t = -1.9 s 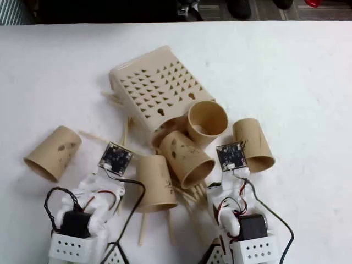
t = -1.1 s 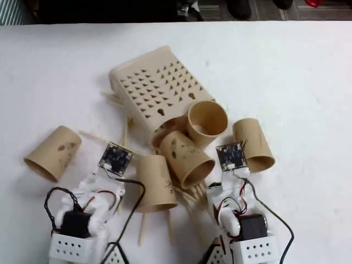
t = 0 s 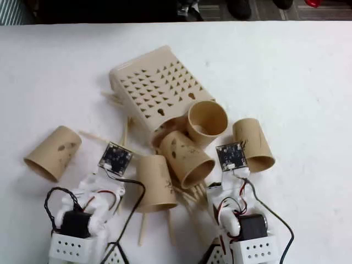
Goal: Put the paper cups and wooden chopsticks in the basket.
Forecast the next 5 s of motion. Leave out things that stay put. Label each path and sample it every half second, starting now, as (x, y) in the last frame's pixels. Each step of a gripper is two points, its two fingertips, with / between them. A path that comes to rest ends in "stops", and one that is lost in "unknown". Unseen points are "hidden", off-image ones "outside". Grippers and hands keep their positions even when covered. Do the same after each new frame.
beige perforated plastic basket: (161, 95) (161, 95) (161, 95) (161, 95) (161, 95) (161, 92) (161, 89) (160, 85) (160, 71) (167, 60) (195, 70)
brown paper cup: (206, 124) (206, 124) (206, 124) (206, 124) (206, 124) (206, 124) (206, 124) (206, 124) (206, 124) (207, 126) (214, 137)
right gripper: (212, 186)/(218, 184) (212, 186)/(218, 184) (213, 166)/(219, 160) (202, 151)/(223, 125) (181, 134)/(204, 98) (170, 123)/(189, 86) (165, 119)/(180, 86) (159, 113)/(167, 84) (161, 96)/(163, 77) (183, 77)/(186, 61) (204, 70)/(209, 56)

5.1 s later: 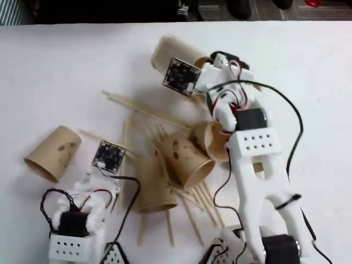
beige perforated plastic basket: (201, 73) (202, 79) (194, 73) (186, 52) (184, 50) (184, 51) (184, 51) (184, 51) (182, 53) stops
right gripper: (208, 69)/(213, 56) (202, 64)/(207, 51) (179, 59)/(181, 46) (195, 36)/(203, 18) (194, 50)/(220, 29) (194, 63)/(230, 39) (194, 65)/(226, 41) (192, 64)/(215, 43) (191, 64)/(205, 47) (191, 64)/(199, 51) (191, 64)/(198, 53)

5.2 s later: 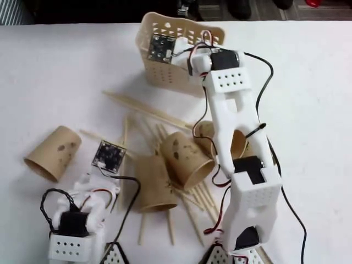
beige perforated plastic basket: (180, 54) (186, 61) (193, 67) (202, 83) (218, 100) (234, 98) (233, 98) (233, 98) (233, 98) (229, 82) (221, 70)
brown paper cup: (218, 142) (219, 143) (219, 144) (224, 154) (233, 170) (235, 174) stops
brown paper cup: (255, 145) (255, 145) (255, 145) (262, 144) (280, 141) (296, 139) (300, 138) stops
brown paper cup: (186, 161) (186, 161) (186, 161) (190, 165) (198, 174) (200, 178) stops
right gripper: (191, 64)/(198, 53) (196, 65)/(202, 55) (201, 67)/(208, 57) (207, 73)/(215, 62) (212, 80)/(226, 66) (238, 84)/(259, 74) (265, 85)/(288, 84) (263, 88)/(281, 87) (261, 91)/(273, 90) (256, 77)/(266, 75) (243, 65)/(253, 62)

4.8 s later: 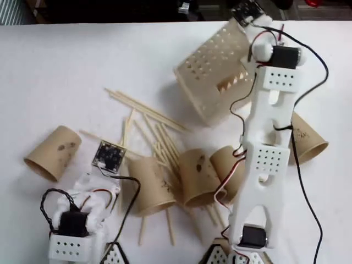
beige perforated plastic basket: (225, 73) (215, 67) (210, 71) (206, 76) (203, 82) (201, 90) (203, 90) (218, 77) (227, 77) (226, 81) (223, 81)
right gripper: (250, 69)/(260, 66) (232, 59)/(242, 57) (221, 64)/(231, 60) (211, 77)/(220, 72) (206, 86)/(216, 80) (204, 89)/(214, 84) (208, 93)/(218, 87) (228, 75)/(238, 70) (232, 84)/(242, 78) (229, 93)/(239, 86) (222, 96)/(235, 86)

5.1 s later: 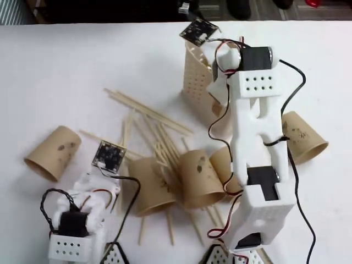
beige perforated plastic basket: (223, 81) (223, 82) (223, 82) (222, 83) (214, 85) (208, 91) (208, 98) (208, 104) (205, 108) stops
pair of wooden chopsticks: (149, 112) (149, 112) (149, 112) (149, 112) (149, 112) (149, 113) (148, 117) (147, 121) stops
right gripper: (221, 97)/(234, 86) (212, 95)/(232, 69) (203, 93)/(230, 52) (197, 97)/(222, 74) (195, 100)/(210, 85) (193, 109)/(203, 94) (195, 113)/(205, 98) (196, 117)/(209, 96) (198, 120)/(224, 74) (224, 127)/(254, 84) (306, 137)/(341, 118)

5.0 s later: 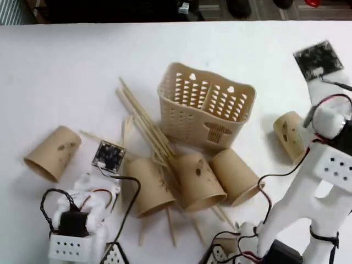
brown paper cup: (237, 177) (237, 177) (237, 177) (237, 177) (237, 177) (237, 177) (237, 177) (237, 177) (237, 177) (240, 175) (243, 174)
brown paper cup: (300, 138) (300, 138) (300, 138) (301, 143) (306, 155) (305, 166) (299, 173) (298, 174) (295, 177) stops
brown paper cup: (199, 182) (199, 182) (199, 182) (199, 182) (199, 182) (199, 182) (199, 182) (199, 182) (199, 182) (201, 177) (202, 172)
brown paper cup: (150, 187) (150, 187) (150, 187) (150, 187) (150, 187) (150, 187) (150, 187) (150, 187) (150, 187) (145, 177) (136, 164)
wooden chopstick: (123, 148) (123, 148) (123, 148) (123, 148) (123, 148) (123, 148) (123, 148) (123, 148) (123, 148) (125, 141) (128, 130)
left gripper: (102, 178)/(108, 180) (102, 178)/(108, 180) (102, 178)/(108, 180) (102, 178)/(108, 180) (97, 175)/(103, 178) (89, 171)/(100, 184) (83, 168)/(101, 197) (110, 164)/(138, 211) (134, 168)/(159, 212) (137, 167)/(159, 196) (134, 160)/(152, 180)
right gripper: (306, 137)/(341, 118) (301, 155)/(337, 122) (295, 161)/(324, 133) (298, 162)/(320, 142) (306, 166)/(325, 149) (308, 172)/(326, 156) (305, 176)/(321, 162) (305, 177)/(321, 163) (302, 180)/(318, 166) stops

